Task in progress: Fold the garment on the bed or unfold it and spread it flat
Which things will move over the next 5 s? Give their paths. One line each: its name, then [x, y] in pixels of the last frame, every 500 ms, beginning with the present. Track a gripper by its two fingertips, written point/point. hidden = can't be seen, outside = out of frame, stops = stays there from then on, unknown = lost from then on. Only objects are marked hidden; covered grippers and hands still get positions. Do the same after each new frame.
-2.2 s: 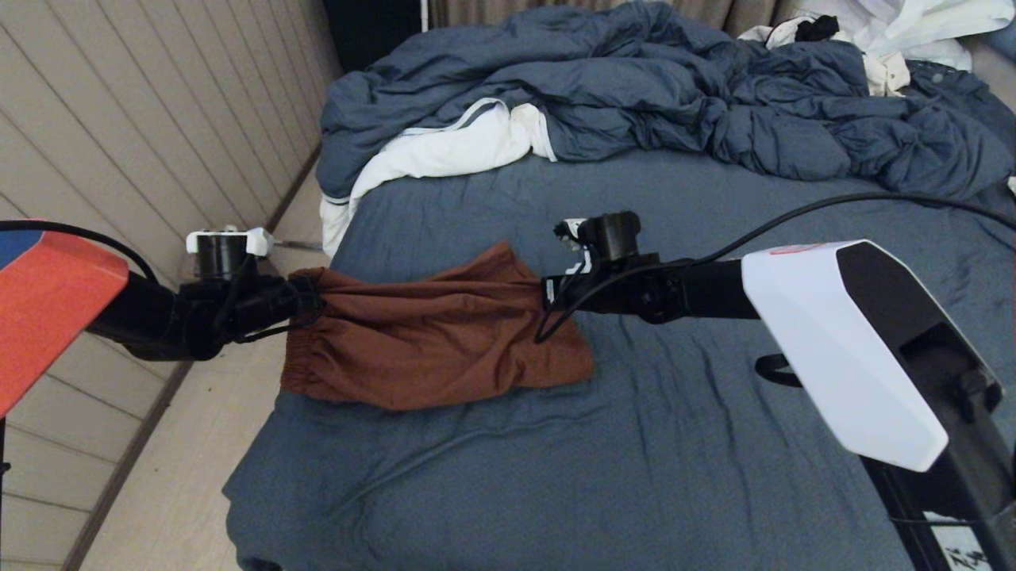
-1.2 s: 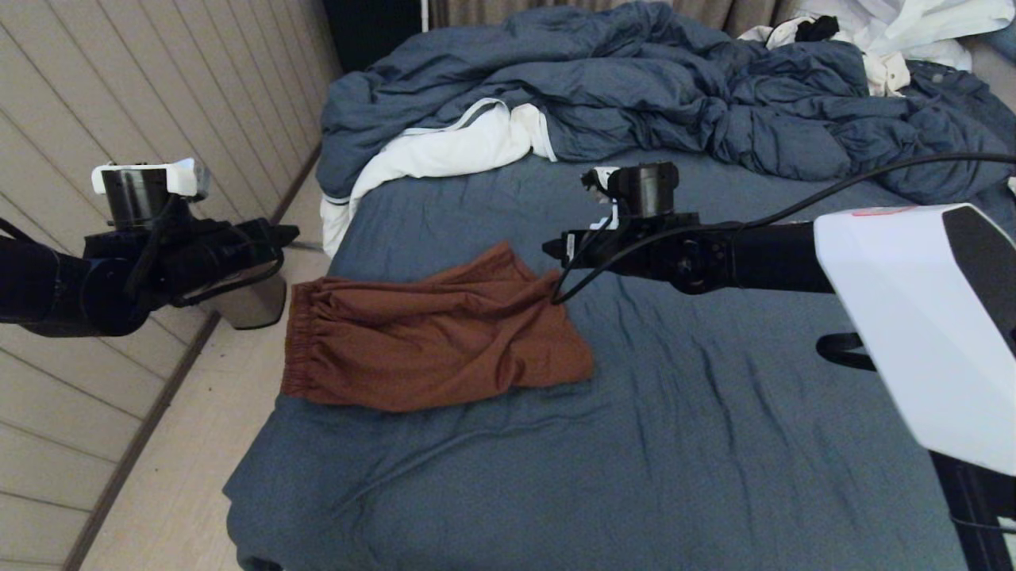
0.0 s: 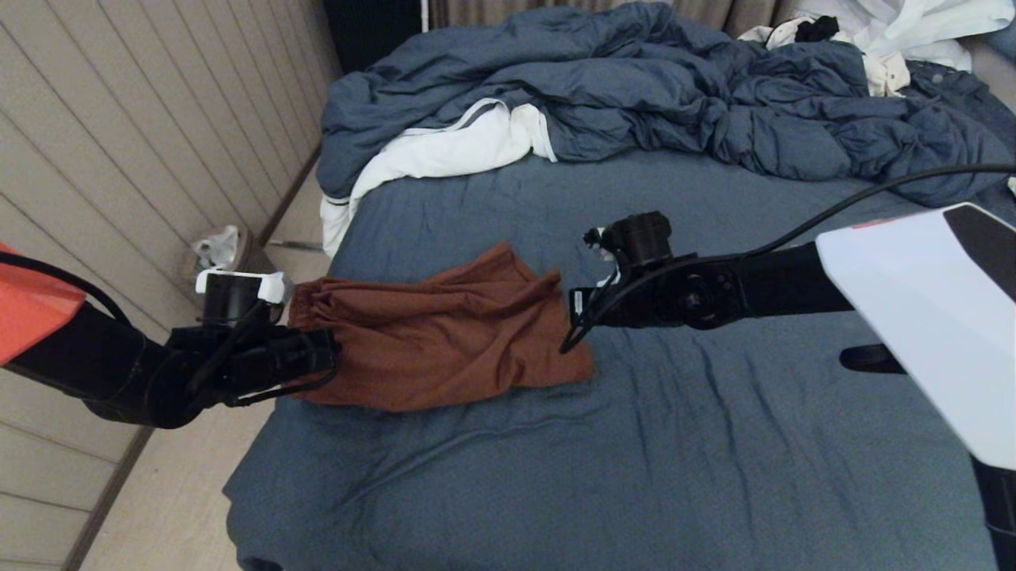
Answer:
robot's left gripper: [325, 352]/[342, 348] [322, 371]/[365, 361] [318, 385]/[371, 373] [300, 377]/[356, 362] [288, 365]/[346, 347] [260, 352]/[318, 331] [254, 361]/[311, 340] [266, 387]/[321, 370] [289, 394]/[342, 378] [308, 386]/[332, 379] [311, 386]/[330, 380]
robot's right gripper: [577, 313]/[587, 312] [554, 332]/[594, 330] [537, 347]/[587, 342] [554, 343]/[608, 341] [554, 334]/[609, 333] [552, 331]/[608, 330] [546, 326]/[602, 324] [541, 323]/[597, 321] [536, 319]/[591, 317] [532, 321]/[587, 319] [526, 338]/[581, 335]

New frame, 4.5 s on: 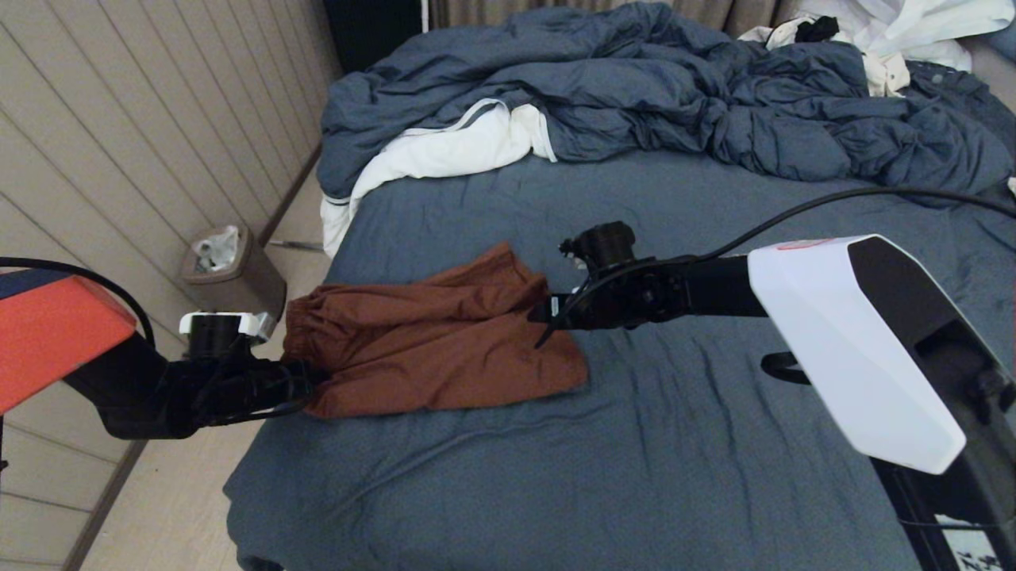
brown shorts: [435, 339] [435, 339] [434, 341] [431, 342] [435, 352] [440, 366] [439, 405] [445, 426] [452, 439] stops
robot's left gripper: [309, 386]/[332, 379] [311, 386]/[330, 380] [311, 386]/[330, 380] [313, 387]/[331, 381] [342, 394]/[350, 392] [337, 429]/[346, 427] [315, 490]/[324, 489] [308, 517]/[319, 516] [288, 520]/[334, 518] [276, 450]/[322, 445] [332, 398]/[333, 398]
robot's right gripper: [531, 321]/[587, 319] [526, 340]/[581, 336] [517, 356]/[560, 351] [534, 359]/[535, 359] [536, 357]/[538, 357] [560, 359]/[562, 359] [585, 383]/[588, 383] [596, 406]/[598, 406] [583, 413]/[618, 411] [574, 360]/[610, 360] [548, 361]/[550, 360]

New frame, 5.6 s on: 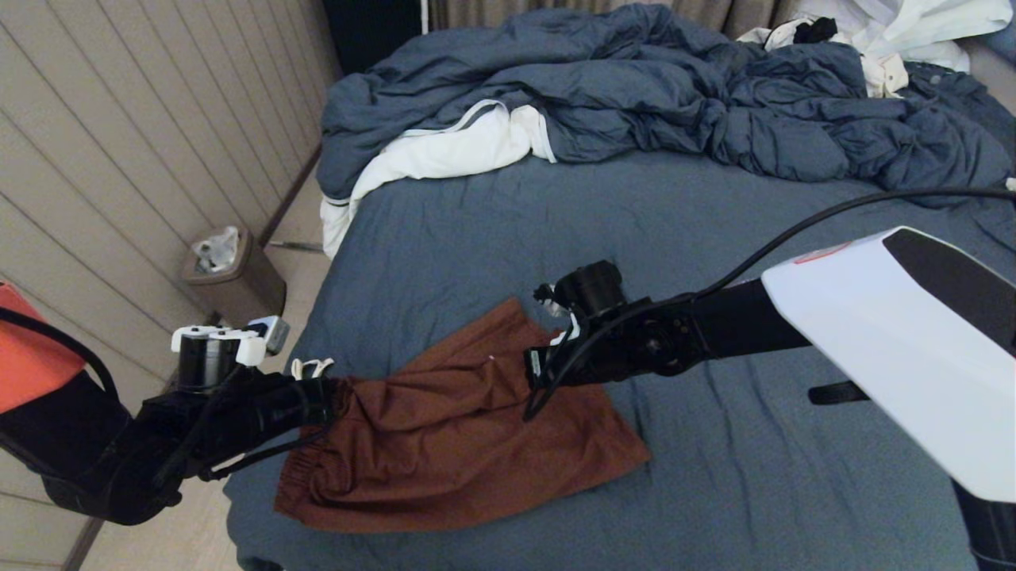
robot's left gripper: [334, 390]/[335, 390] [331, 397]/[332, 397] [332, 398]/[333, 398] [338, 405]/[339, 405] [342, 410]/[344, 409] [339, 395]/[340, 394] [318, 394]/[320, 394] [306, 410]/[319, 408] [271, 396]/[318, 387] [270, 440]/[326, 425] [278, 451]/[336, 426]
robot's right gripper: [529, 381]/[531, 380] [492, 401]/[493, 401] [485, 420]/[487, 419] [480, 400]/[482, 399] [470, 361]/[472, 360] [470, 332]/[472, 331] [490, 334]/[492, 333] [510, 333]/[512, 332] [518, 330]/[520, 330] [521, 327]/[523, 327] [534, 319]/[536, 319]

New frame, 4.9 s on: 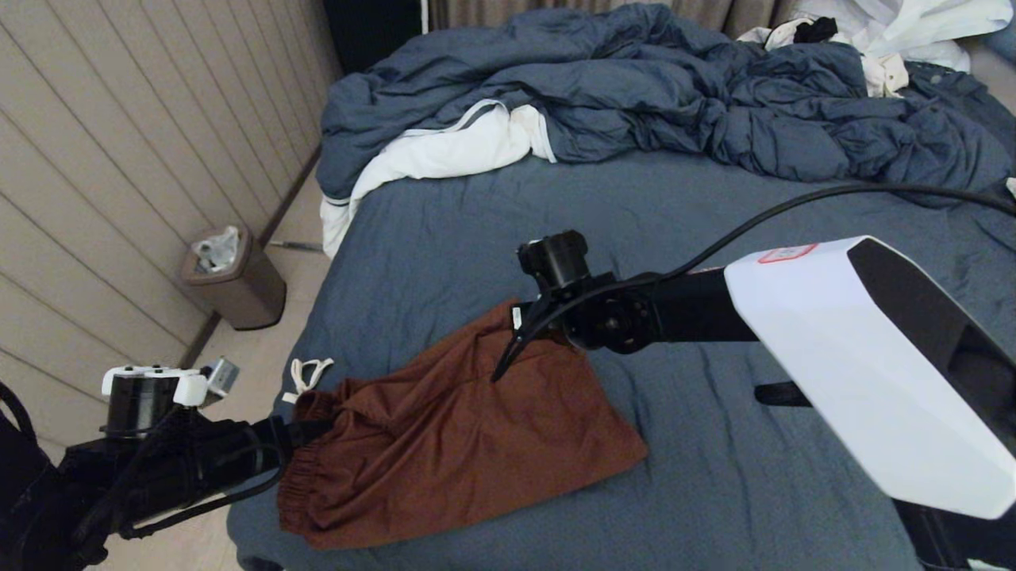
robot's left gripper: [278, 450]/[335, 426] [276, 459]/[336, 434] [280, 471]/[341, 449] [290, 480]/[351, 460] [274, 440]/[336, 417] [226, 405]/[289, 375] [211, 381]/[274, 345] [225, 354]/[284, 313] [232, 345]/[260, 324] [248, 348]/[249, 347] [248, 349]/[249, 348]
robot's right gripper: [533, 320]/[535, 320] [536, 314]/[538, 314] [542, 316]/[544, 316] [544, 318]/[546, 317] [572, 327]/[574, 327] [577, 328]/[579, 327] [589, 349]/[590, 349] [582, 357]/[584, 357] [579, 361]/[581, 361] [571, 358]/[591, 354] [562, 377]/[605, 365]

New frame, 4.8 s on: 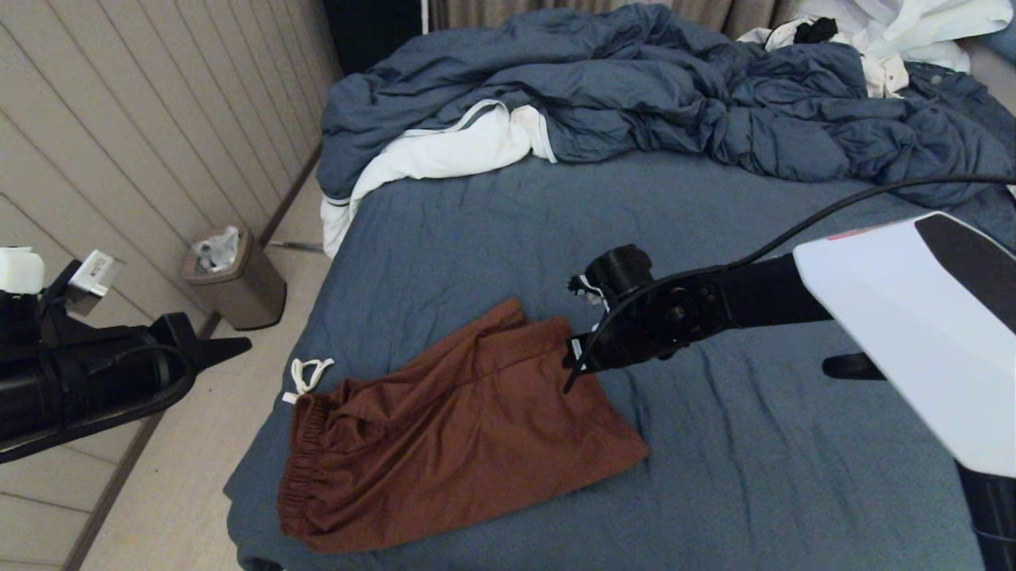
brown shorts: [462, 435] [461, 435] [460, 435] [458, 435] [456, 436] [455, 435] [500, 411] [567, 390] [591, 378] [573, 380] [547, 386]
robot's right gripper: [566, 370]/[603, 360] [546, 387]/[594, 373] [520, 399]/[573, 382] [514, 403]/[566, 386] [528, 397]/[542, 392] [534, 389]/[538, 388] [587, 369]/[591, 368] [651, 352]/[656, 352] [664, 327]/[669, 326] [576, 321]/[581, 319] [505, 366]/[509, 364]

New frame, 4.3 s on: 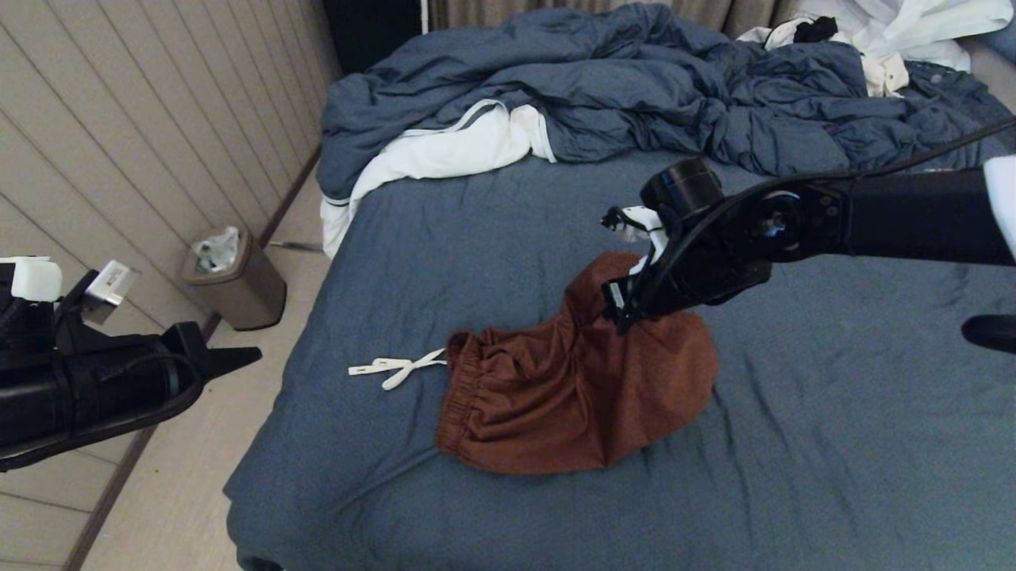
brown shorts: [581, 377] [555, 384] [530, 391] [512, 395] stops
robot's left gripper: [256, 357]/[257, 357] [256, 358]/[257, 357] [258, 362]/[259, 361] [259, 363]/[260, 362] [259, 364]/[260, 363] [263, 365]/[264, 364] [267, 369]/[268, 368] [272, 372]/[273, 371] stops
robot's right gripper: [606, 319]/[611, 318] [521, 350]/[526, 347] [481, 378]/[485, 375] [449, 389]/[481, 370] [434, 368]/[487, 340] [500, 316]/[537, 303] [556, 346]/[558, 345] [547, 352]/[549, 352] [492, 356]/[494, 355] [454, 327]/[456, 327] [476, 305]/[478, 305]

